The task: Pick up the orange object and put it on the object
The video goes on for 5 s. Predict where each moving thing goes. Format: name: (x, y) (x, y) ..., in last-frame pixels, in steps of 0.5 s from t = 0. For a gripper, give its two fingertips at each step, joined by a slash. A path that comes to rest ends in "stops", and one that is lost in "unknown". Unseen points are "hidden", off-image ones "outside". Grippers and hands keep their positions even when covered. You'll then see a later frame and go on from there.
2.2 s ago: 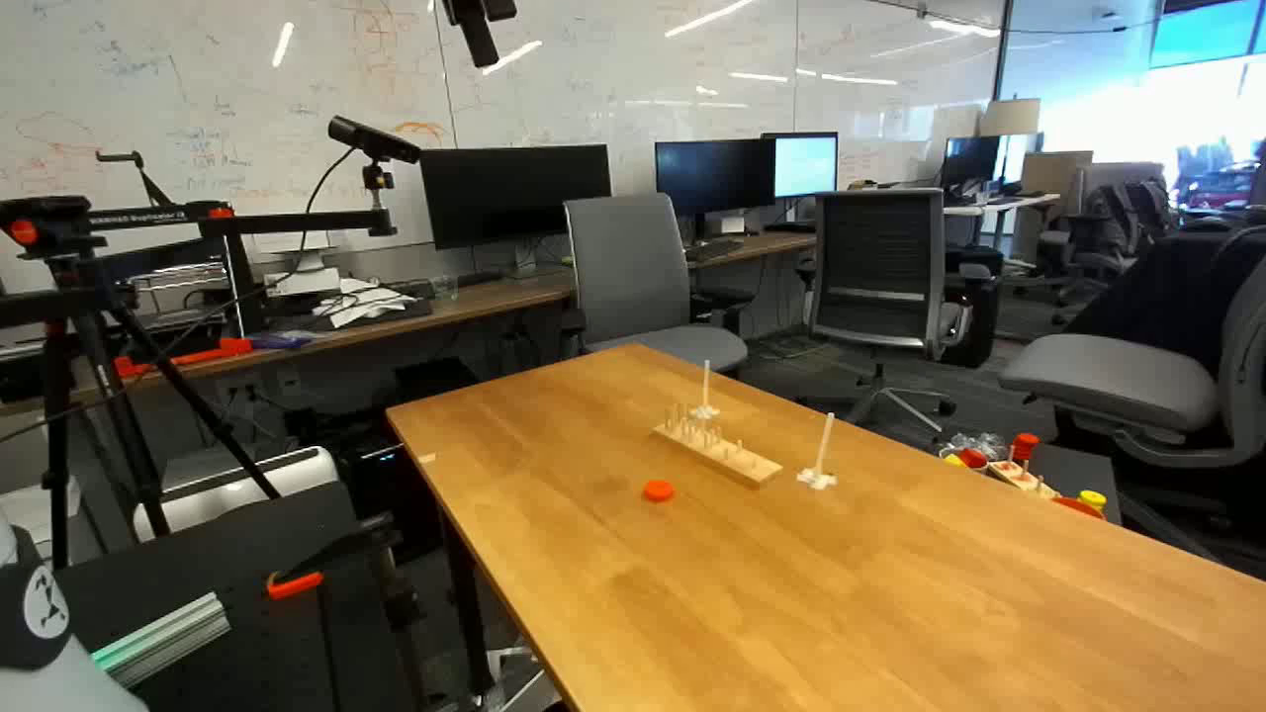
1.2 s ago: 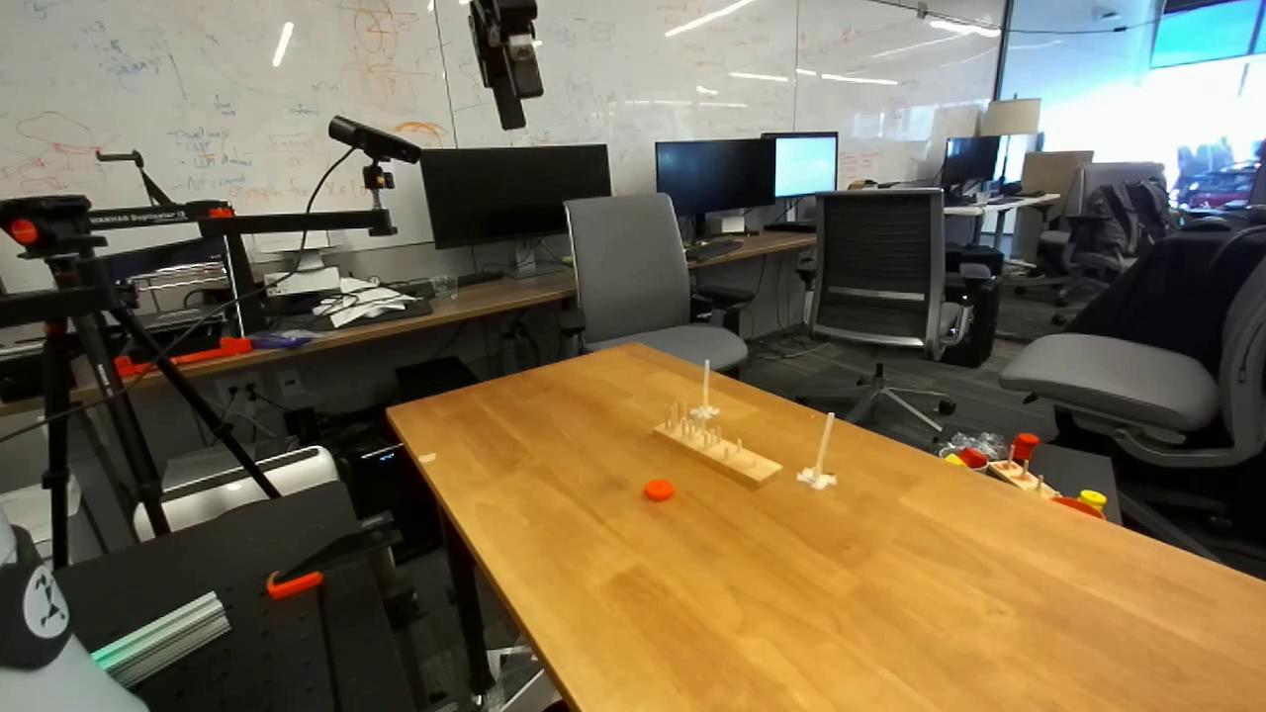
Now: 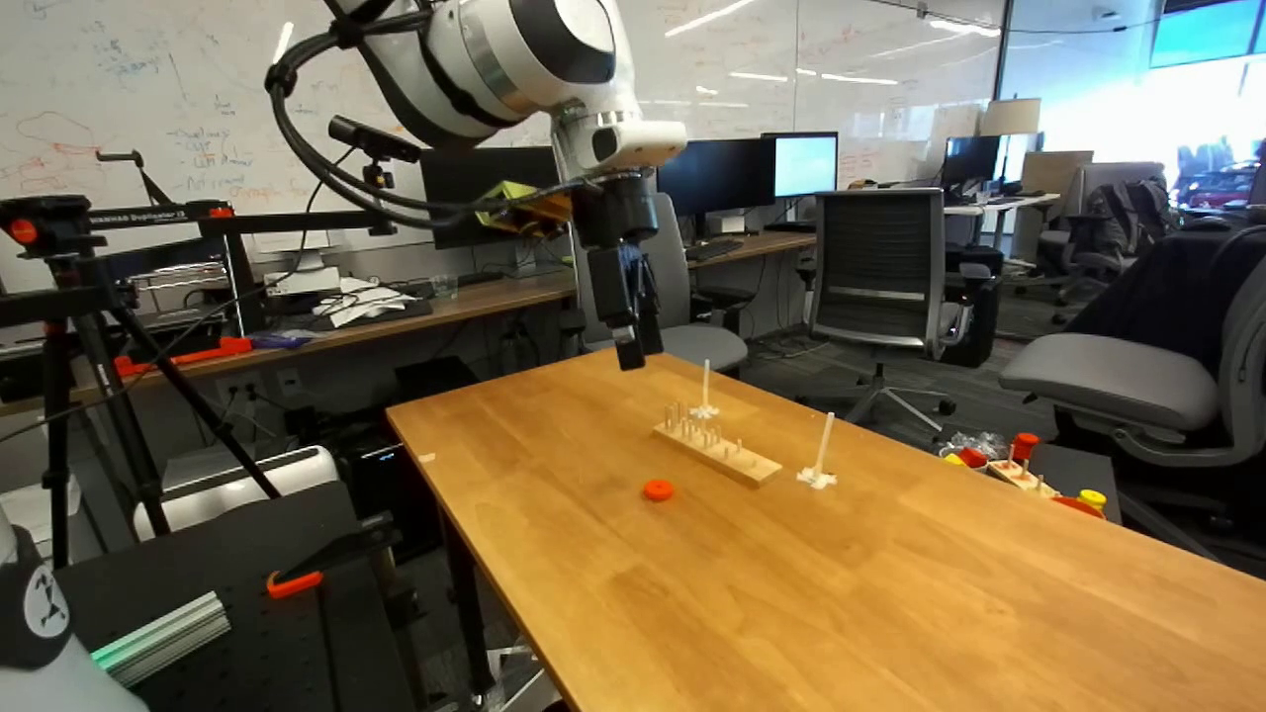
gripper: (638, 368)/(654, 355) (638, 397)/(655, 382) (652, 462)/(672, 442) (659, 520)/(683, 496) (668, 510)/(689, 487) (664, 503)/(686, 480) (651, 503)/(677, 481) (641, 503)/(667, 482) (641, 512)/(656, 500) (646, 505)/(654, 499) (672, 511)/(677, 507)

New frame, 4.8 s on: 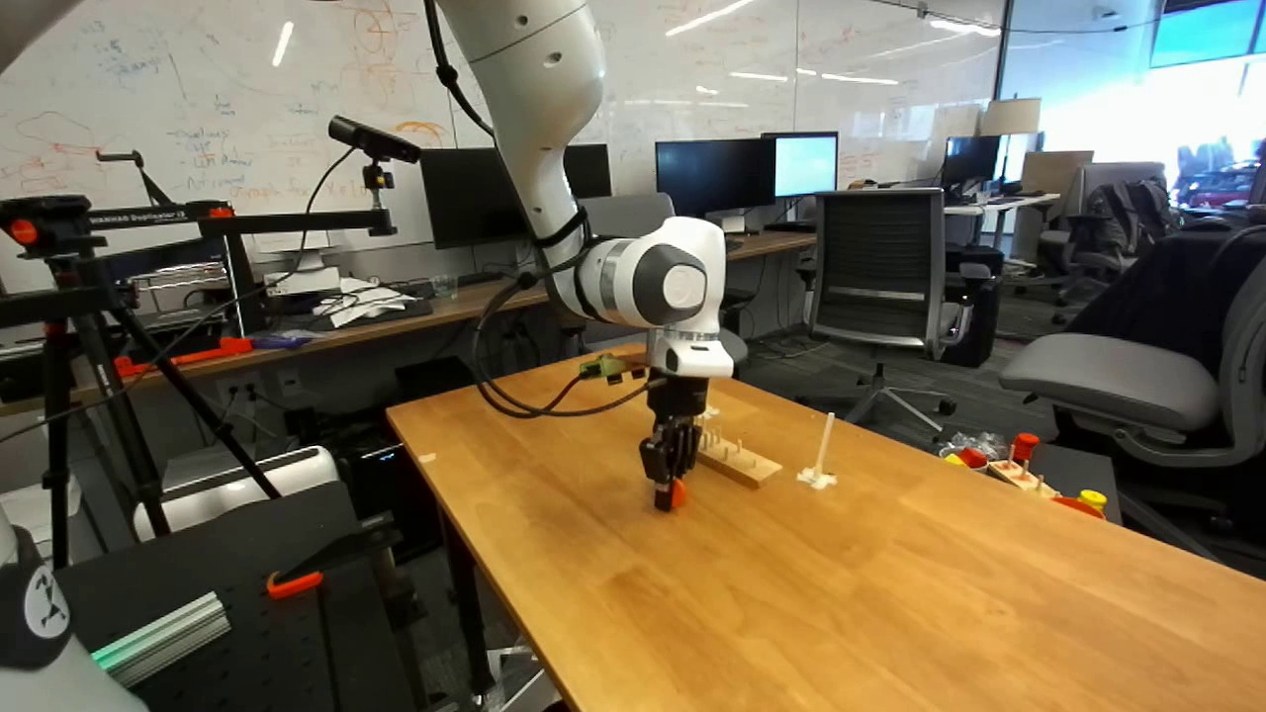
orange disc: (675, 494) (686, 501) (706, 510) stops
gripper: (664, 507)/(669, 503) (673, 514)/(685, 505) (675, 506)/(699, 485) (707, 491)/(723, 471) (703, 502)/(721, 478) (698, 508)/(720, 480) (687, 528)/(713, 498) (691, 525)/(713, 502) (681, 534)/(713, 503) (680, 534)/(713, 503) (686, 526)/(719, 495)

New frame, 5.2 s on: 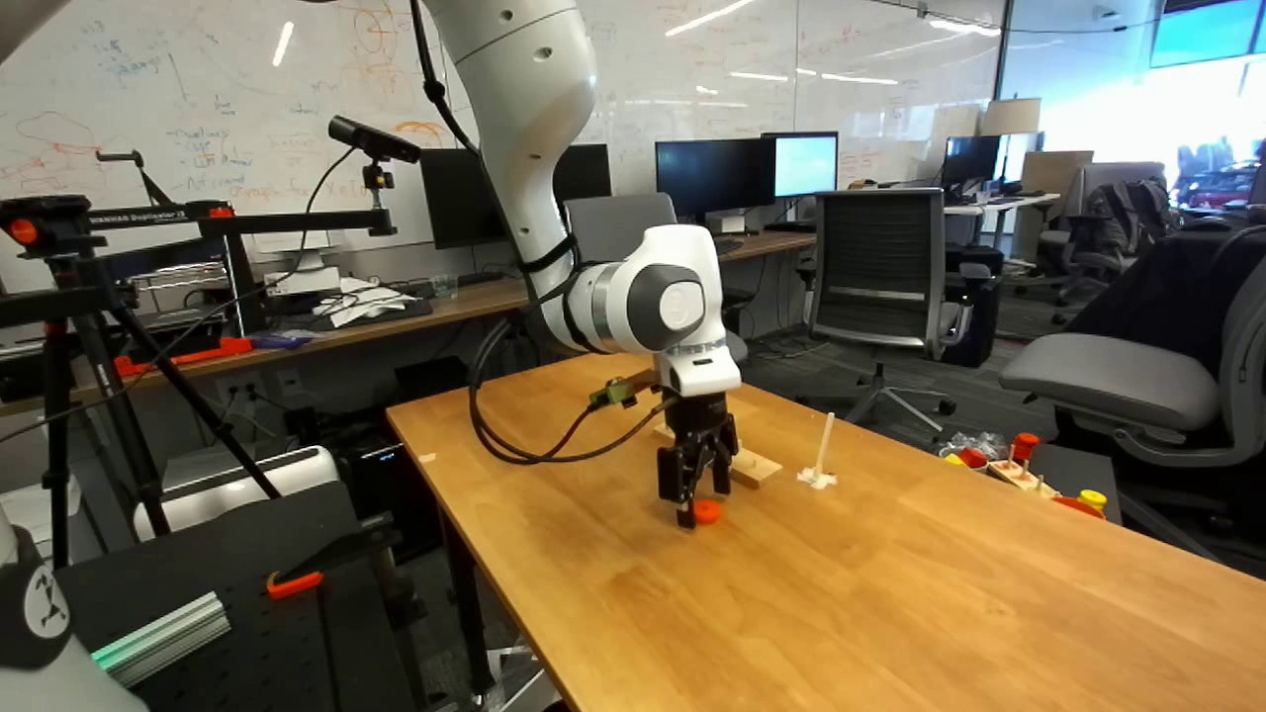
orange disc: (704, 510) (708, 510) (707, 495) (706, 480) (670, 450) (644, 428) (641, 424) (638, 421) (661, 422) (697, 427) (716, 431)
gripper: (688, 524)/(720, 493) (698, 521)/(718, 501) (701, 518)/(716, 503) (700, 492)/(712, 478) (665, 448)/(668, 440) (649, 435)/(642, 432) (651, 423)/(636, 424) (652, 425)/(637, 426) (657, 428)/(642, 428) (700, 430)/(683, 432) (738, 434)/(721, 438)

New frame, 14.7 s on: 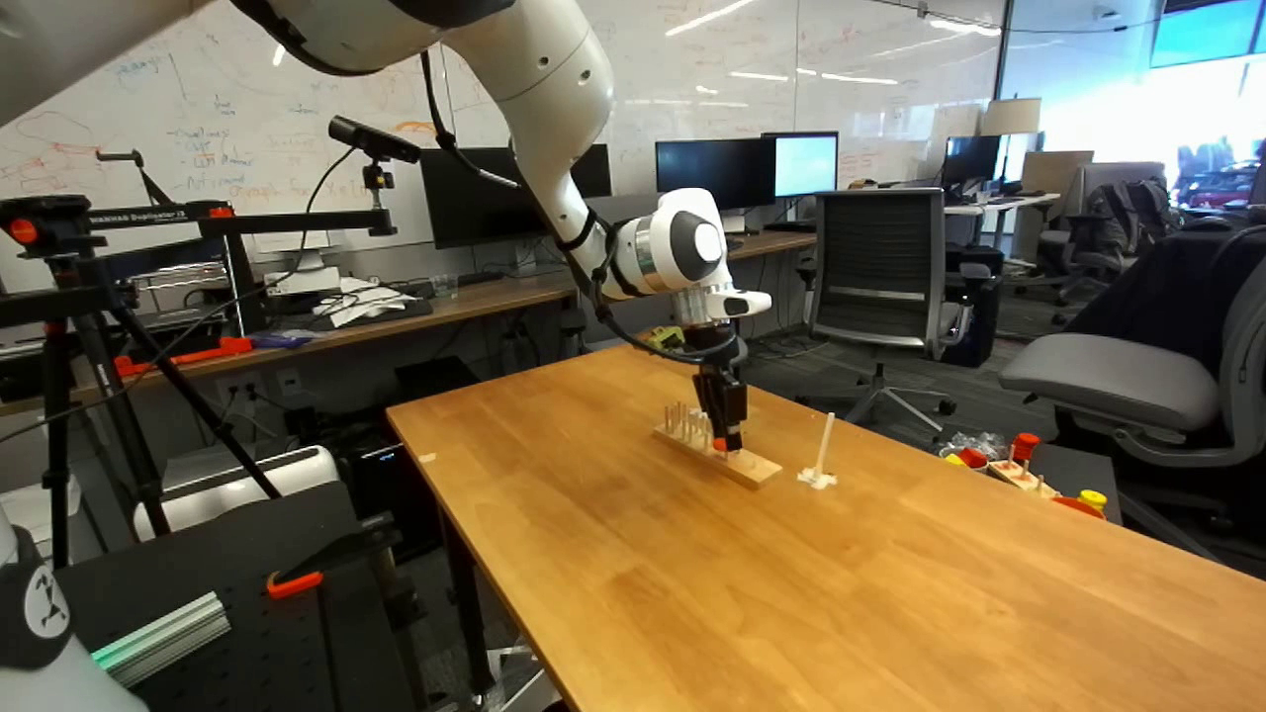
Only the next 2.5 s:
gripper: (735, 448)/(724, 442) (735, 448)/(724, 442) (735, 447)/(724, 441) (740, 455)/(729, 449) (745, 455)/(729, 446) (749, 400)/(723, 390)

